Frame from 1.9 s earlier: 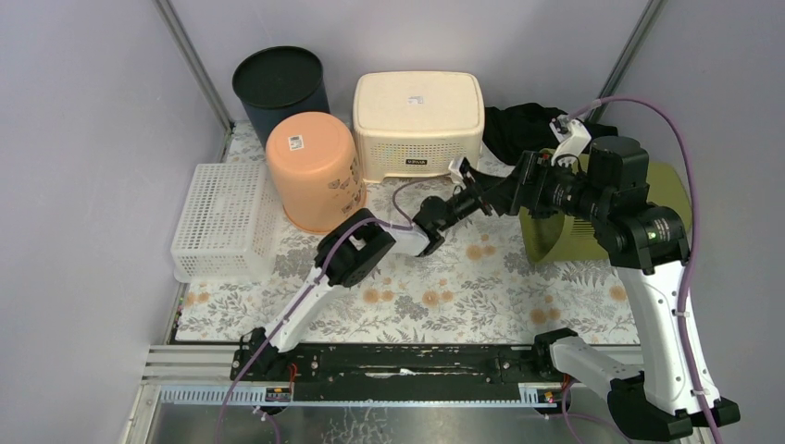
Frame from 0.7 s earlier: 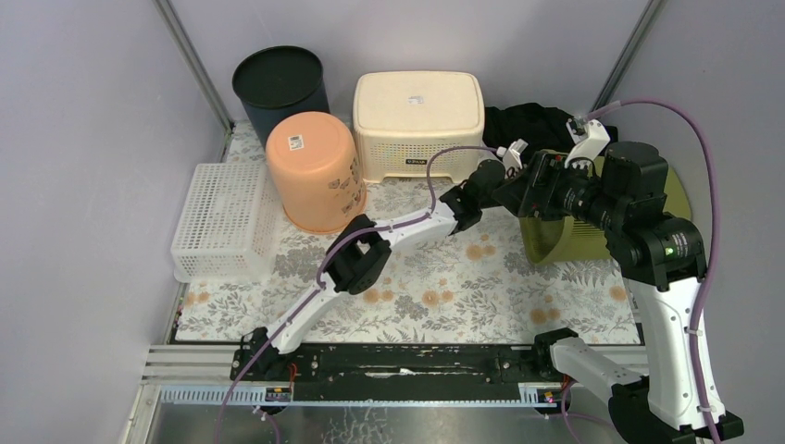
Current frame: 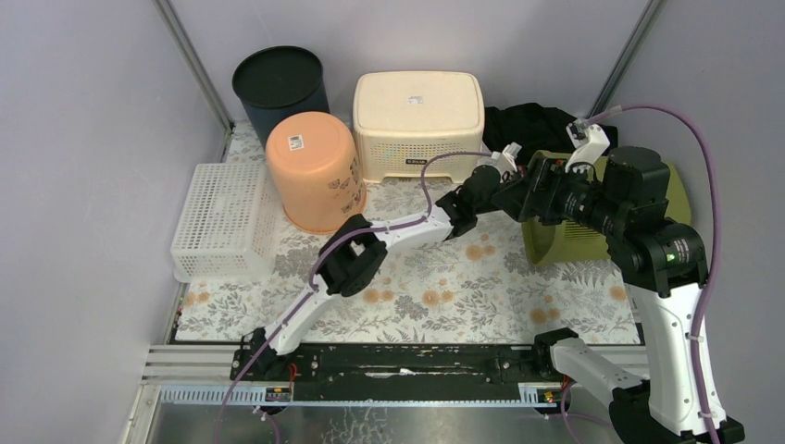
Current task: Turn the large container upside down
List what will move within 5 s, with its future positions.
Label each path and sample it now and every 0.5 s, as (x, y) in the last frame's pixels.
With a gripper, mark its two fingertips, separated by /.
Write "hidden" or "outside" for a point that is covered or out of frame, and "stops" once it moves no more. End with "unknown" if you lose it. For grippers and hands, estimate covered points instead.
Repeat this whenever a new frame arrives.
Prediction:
large olive green bin: (604, 210) (582, 213) (574, 215) (573, 213) (574, 212) (576, 211) (582, 211) (585, 201) (584, 192) (587, 182) (590, 177)
robot's left gripper: (567, 198)/(568, 196) (538, 208)/(539, 207) (525, 212)/(532, 204) (536, 196)/(544, 187) (540, 194)/(545, 188) (548, 191)/(548, 190) (542, 187)/(542, 186) (535, 178)/(535, 177) (529, 176)/(528, 175) (533, 168)/(532, 168) (526, 178)/(525, 177)

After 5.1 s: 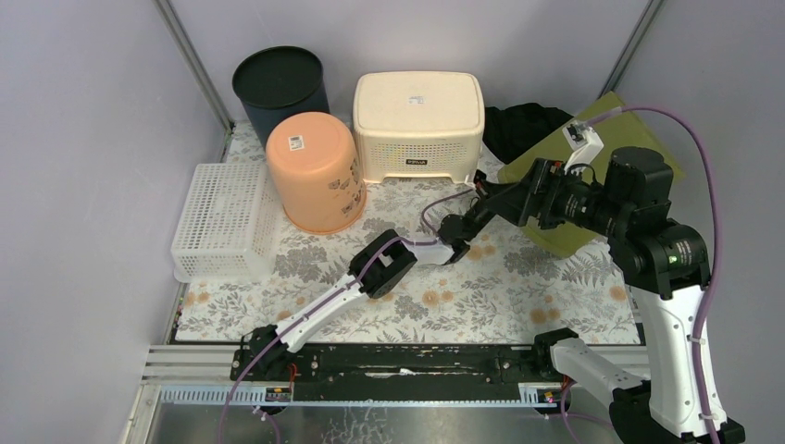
large olive green bin: (590, 177) (597, 190) (606, 182) (606, 202) (601, 202) (601, 205) (601, 205) (603, 205) (604, 205) (577, 203) (543, 203)
robot's left gripper: (525, 179)/(524, 178) (522, 194)/(515, 188) (519, 203)/(515, 198) (513, 215)/(510, 209) (546, 185)/(545, 174) (567, 197)/(574, 187) (559, 199)/(565, 190) (556, 196)/(564, 186) (565, 197)/(573, 191) (553, 197)/(554, 197) (486, 205)/(487, 205)

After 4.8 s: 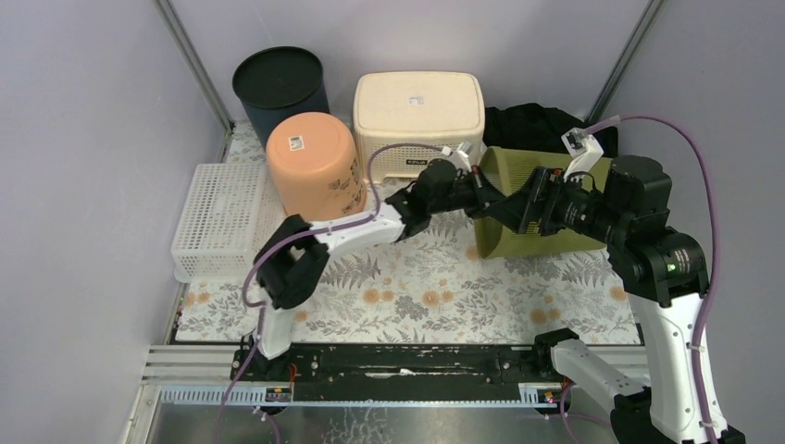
large olive green bin: (554, 202) (525, 204) (505, 203) (508, 197) (520, 189) (539, 184) (559, 183) (567, 180) (559, 181) (551, 183) (533, 190)
robot's left gripper: (516, 202)/(517, 202) (460, 216)/(469, 210) (463, 191)/(475, 183) (476, 188)/(482, 183) (484, 179)/(484, 179) (492, 168)/(492, 168) (519, 177)/(519, 177) (506, 186)/(506, 186) (502, 190)/(501, 189) (492, 209)/(489, 201) (480, 238)/(476, 216)
robot's right gripper: (487, 207)/(511, 206) (497, 189)/(534, 194) (518, 172)/(554, 183) (524, 164)/(556, 179) (555, 121)/(590, 140) (577, 109)/(615, 132) (620, 104)/(660, 132) (630, 109)/(671, 137) (590, 130)/(624, 151) (571, 131)/(599, 149) (545, 139)/(572, 155)

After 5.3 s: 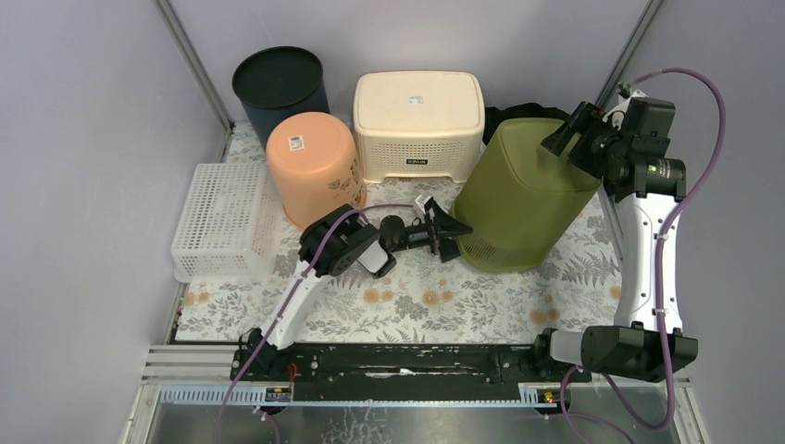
large olive green bin: (526, 194) (519, 199) (518, 200) (518, 200) (529, 197) (581, 187) (623, 184) stops
orange bucket: (315, 172) (315, 172) (315, 172) (315, 172) (315, 172) (315, 172) (315, 172) (315, 171) (316, 157) (336, 139) (332, 144)
dark blue bin: (283, 103) (283, 103) (283, 103) (283, 103) (283, 103) (283, 103) (283, 103) (283, 103) (279, 98) (259, 105) (259, 105)
cream perforated basket: (418, 126) (418, 126) (418, 126) (418, 126) (418, 126) (418, 126) (418, 126) (418, 126) (422, 125) (444, 126) (444, 126)
robot's left gripper: (473, 246)/(473, 226) (450, 257)/(465, 239) (436, 262)/(461, 252) (387, 275)/(413, 271) (365, 292)/(392, 286) (369, 288)/(399, 283) (358, 265)/(387, 256) (320, 245)/(348, 229) (306, 225)/(332, 207) (327, 201)/(351, 187) (326, 203)/(352, 194)
robot's right gripper: (544, 142)/(570, 158) (540, 149)/(566, 164) (484, 161)/(514, 169) (398, 221)/(431, 210) (416, 236)/(449, 230) (473, 214)/(505, 221) (505, 214)/(536, 228) stops

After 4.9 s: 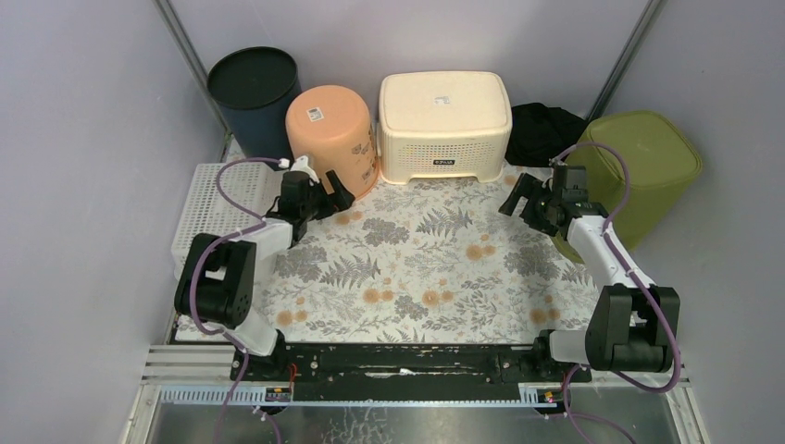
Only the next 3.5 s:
robot's left gripper: (330, 202)/(356, 192) (294, 210)/(324, 202) (268, 207)/(299, 197) (268, 212)/(300, 203) (272, 221)/(304, 214) (278, 206)/(310, 203) stops
robot's right gripper: (501, 210)/(530, 225) (516, 217)/(547, 229) (533, 227)/(564, 242) (539, 226)/(569, 242) (529, 225)/(561, 237) (524, 215)/(556, 224) stops

